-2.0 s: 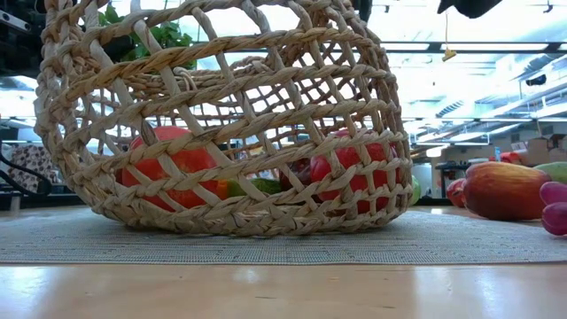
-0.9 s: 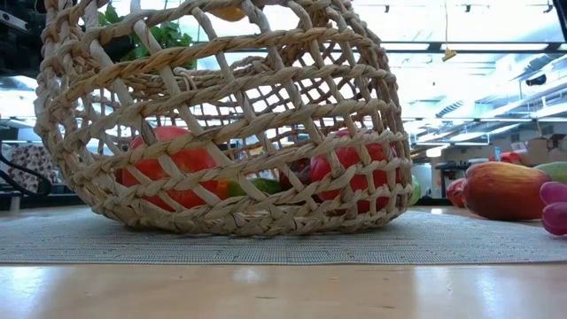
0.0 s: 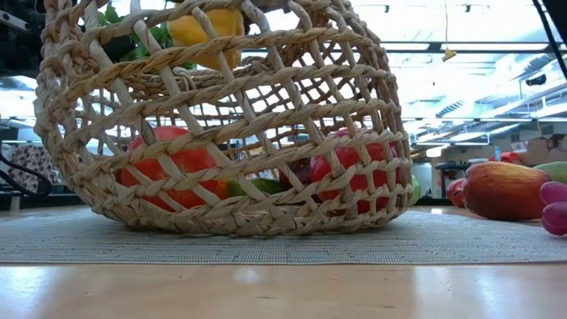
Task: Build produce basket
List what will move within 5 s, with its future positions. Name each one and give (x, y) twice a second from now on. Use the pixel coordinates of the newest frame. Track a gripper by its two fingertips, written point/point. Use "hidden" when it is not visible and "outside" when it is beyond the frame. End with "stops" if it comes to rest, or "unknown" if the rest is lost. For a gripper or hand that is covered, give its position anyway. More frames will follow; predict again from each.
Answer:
yellow bell pepper: (206, 35) (214, 52) (268, 169) (258, 173) stops
dark red apple: (353, 172) (353, 172) (350, 171) (338, 169) stops
black robot gripper: (167, 2)/(188, 19) (167, 29)/(188, 43) (159, 24)/(190, 46) outside outside (398, 82)/(400, 104) (396, 83)/(398, 100) (394, 81)/(395, 99) (409, 94)/(408, 110) (450, 146)/(443, 139) (469, 173)/(475, 165)

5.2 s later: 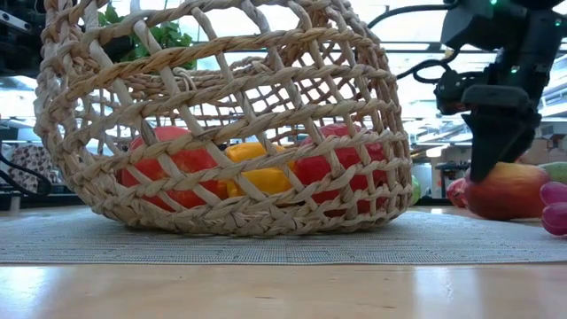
red-yellow mango: (507, 191) (508, 190) (508, 190) (495, 181) (435, 150) (399, 152) (380, 124) (362, 96) (344, 65) (339, 47) (336, 45)
black robot gripper: (474, 182)/(488, 175) (471, 185)/(488, 179) (472, 185)/(488, 178) (461, 174)/(478, 171) (409, 135)/(430, 144) (384, 137)/(401, 146) (365, 113)/(382, 121) (346, 89)/(362, 96) (328, 59)/(345, 66) (323, 43)/(341, 50) (320, 40)/(338, 48)

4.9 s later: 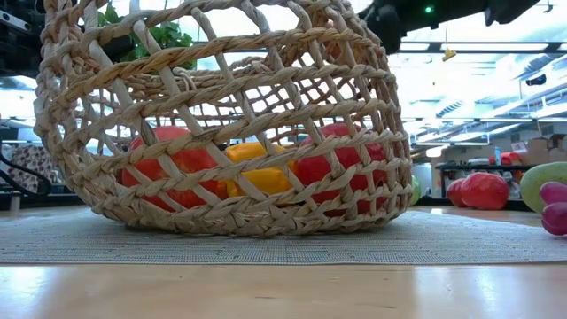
red-yellow mango: (336, 45) (338, 47) (333, 37) (326, 25) (322, 23) (321, 36) (290, 8) (261, 17) (236, 37) (211, 57) (215, 75)
black robot gripper: (320, 40)/(338, 48) (321, 41)/(340, 49) (317, 31)/(335, 39) (310, 18)/(329, 27) (306, 16)/(325, 25) (304, 28)/(324, 37) outside outside outside (189, 43)/(211, 55) (200, 60)/(232, 53)

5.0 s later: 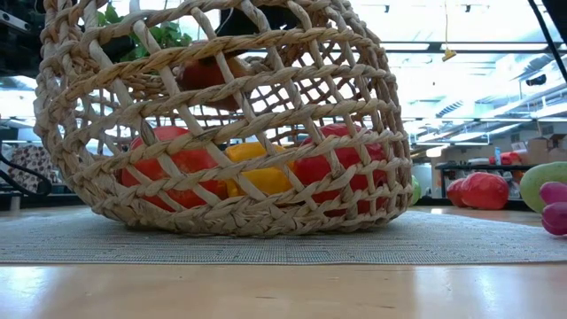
yellow bell pepper: (258, 173) (249, 176) (245, 176) stops
red tomato: (170, 170) (155, 168) stops
black robot gripper: (200, 60)/(232, 53) (197, 25)/(223, 28) outside (306, 37)/(327, 46) (323, 61)/(343, 68) (339, 84)/(356, 90) (346, 98)/(364, 104) (355, 112)/(373, 120) (375, 140)/(394, 147) (375, 169)/(398, 173) (380, 187)/(407, 189)

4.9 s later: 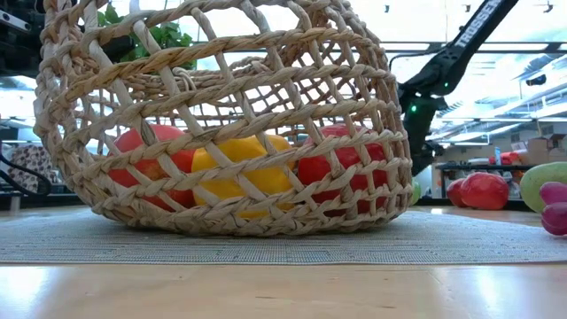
green fruit: (401, 190) (405, 190) hidden hidden (299, 13) (300, 7) hidden hidden hidden hidden (307, 20)
black robot gripper: (378, 187)/(406, 189) (386, 190)/(410, 191) (366, 159)/(388, 164) (329, 92)/(353, 98) (293, 24)/(317, 32) (287, 3)/(311, 11) outside outside outside outside (292, 12)/(318, 20)

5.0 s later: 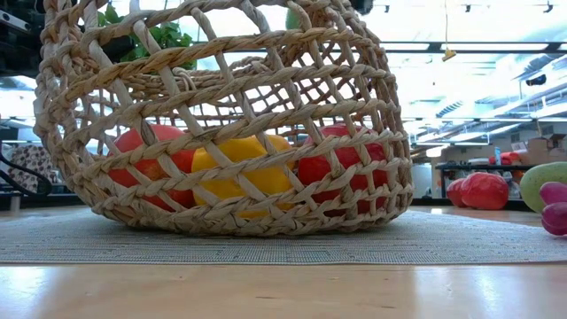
green fruit: (307, 20) (313, 46) (314, 44) (303, 32) (292, 21) (281, 9) (248, 15) (225, 10) (207, 10) (190, 47) (198, 102)
black robot gripper: (292, 12)/(318, 20) (295, 37)/(323, 44) (294, 35)/(323, 43) (283, 24)/(312, 31) (272, 12)/(300, 19) (261, 0)/(289, 8) (230, 2)/(257, 15) outside outside (158, 45)/(183, 60) (156, 52)/(181, 66)

